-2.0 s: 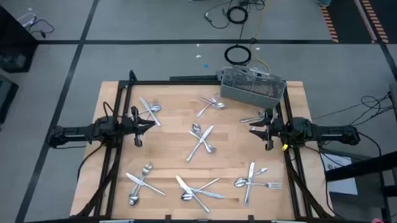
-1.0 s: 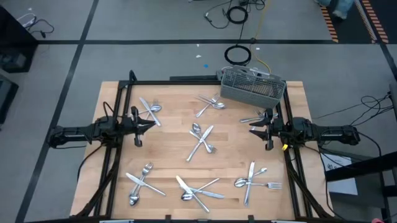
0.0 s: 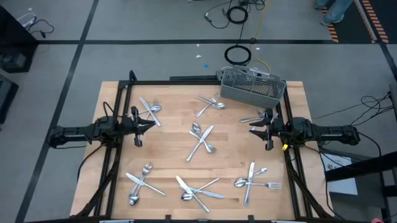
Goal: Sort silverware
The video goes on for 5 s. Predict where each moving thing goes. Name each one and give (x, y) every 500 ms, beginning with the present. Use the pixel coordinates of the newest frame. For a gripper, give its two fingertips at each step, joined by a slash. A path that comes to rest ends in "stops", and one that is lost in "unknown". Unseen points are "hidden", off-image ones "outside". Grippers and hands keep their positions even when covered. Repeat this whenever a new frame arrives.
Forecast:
robot's left gripper: (156, 123)/(156, 125) (156, 123)/(156, 125) (156, 123)/(156, 125) (156, 123)/(156, 125) (153, 117)/(153, 118) stops
robot's right gripper: (249, 131)/(249, 125) (249, 128)/(249, 122) (254, 120)/(253, 116) (229, 111)/(229, 106) (209, 120)/(209, 116) (220, 134)/(222, 130) (233, 166)/(238, 165) (241, 187)/(251, 187) (245, 188)/(254, 188) (244, 187)/(254, 187) (248, 187)/(251, 187)

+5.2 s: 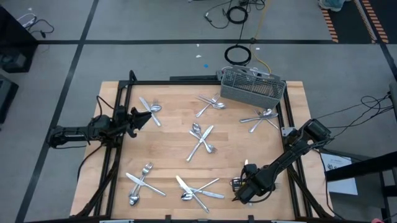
silver table knife: (249, 182) (245, 176) (240, 148) (240, 109) (242, 84) (250, 71) (263, 75) (265, 80) (259, 85) (254, 86) (254, 86)
robot's right gripper: (249, 187)/(250, 187) (245, 189)/(246, 189) (238, 148)/(239, 148) (241, 100)/(242, 99) (240, 81)/(241, 80) (251, 72)/(251, 72) (263, 76)/(264, 76) (266, 82)/(267, 82) (259, 83)/(266, 84) (241, 88)/(246, 85) (236, 117)/(239, 111)

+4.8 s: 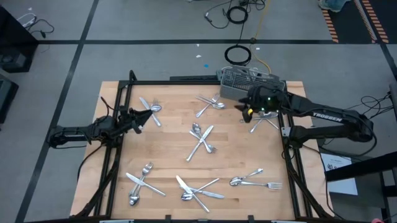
silver table knife: (259, 118) (259, 118) (259, 118) (259, 118) (260, 122) (260, 118) (250, 105) (246, 94) (259, 94) (264, 101) (261, 100)
robot's right gripper: (234, 107)/(238, 102) (241, 122)/(243, 116) (249, 122)/(250, 115) (252, 122)/(253, 117) (253, 124)/(254, 121) (254, 117)/(254, 116) (242, 101)/(242, 101) (239, 87)/(239, 86) (256, 83)/(256, 83) (260, 99)/(261, 99) (258, 92)/(259, 92)

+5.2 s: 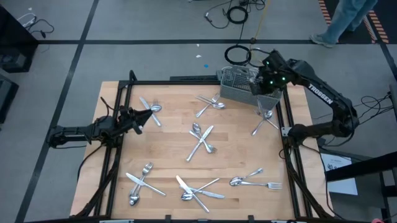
silver table knife: (257, 98) (252, 93) (246, 89) (244, 87) (244, 90) (246, 90) hidden hidden hidden hidden hidden
robot's right gripper: (254, 93)/(255, 93) (245, 79)/(246, 79) (247, 75)/(247, 75) (242, 89)/(241, 89) (250, 86)/(250, 87) (255, 85)/(255, 85) (263, 86)/(261, 87) (264, 83)/(259, 86) (263, 65)/(258, 67) (236, 59)/(236, 60) (198, 107)/(199, 104)

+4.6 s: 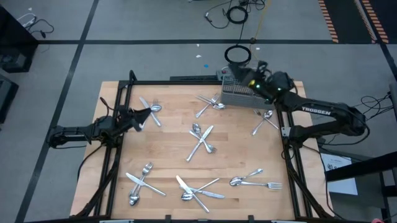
silver table knife: (192, 193) (192, 193) (192, 193) (192, 193) (192, 193) (192, 193) (192, 193) (192, 193) (192, 194) (189, 192) (190, 170)
robot's left gripper: (151, 110)/(152, 111) (153, 113)/(154, 116) (155, 119)/(155, 122) (156, 122)/(156, 125) (156, 124)/(156, 127) stops
robot's right gripper: (227, 65)/(227, 65) (194, 119)/(194, 115) (187, 165)/(186, 160) (185, 199)/(185, 194) (192, 202)/(194, 197) (189, 203)/(191, 199) (193, 200)/(196, 195) (193, 200)/(197, 196) (196, 197)/(197, 195) (195, 197)/(195, 197) (190, 175)/(191, 175)

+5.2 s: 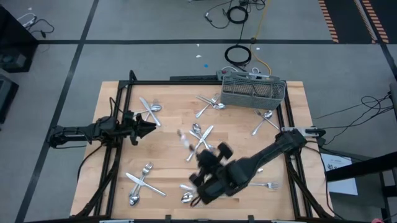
silver table knife: (194, 151) (225, 97) (259, 85) (273, 83) (277, 82) (268, 85) (265, 87) (271, 86) stops
robot's left gripper: (157, 126)/(156, 129) (157, 125)/(156, 129) (157, 125)/(156, 128) (154, 116)/(155, 118) (153, 111)/(154, 114) (153, 112)/(154, 114) (154, 113)/(155, 115) (152, 110)/(153, 113) (154, 113)/(155, 116) (157, 121)/(158, 124) (153, 124)/(154, 128)
robot's right gripper: (200, 152)/(200, 152) (225, 100)/(226, 99) (260, 86)/(260, 86) (273, 85)/(273, 85) (275, 86)/(275, 86) (266, 89)/(267, 89) (263, 88)/(269, 89) (258, 79)/(265, 79) (228, 78)/(234, 75) (178, 110)/(181, 104) (159, 130)/(161, 123)

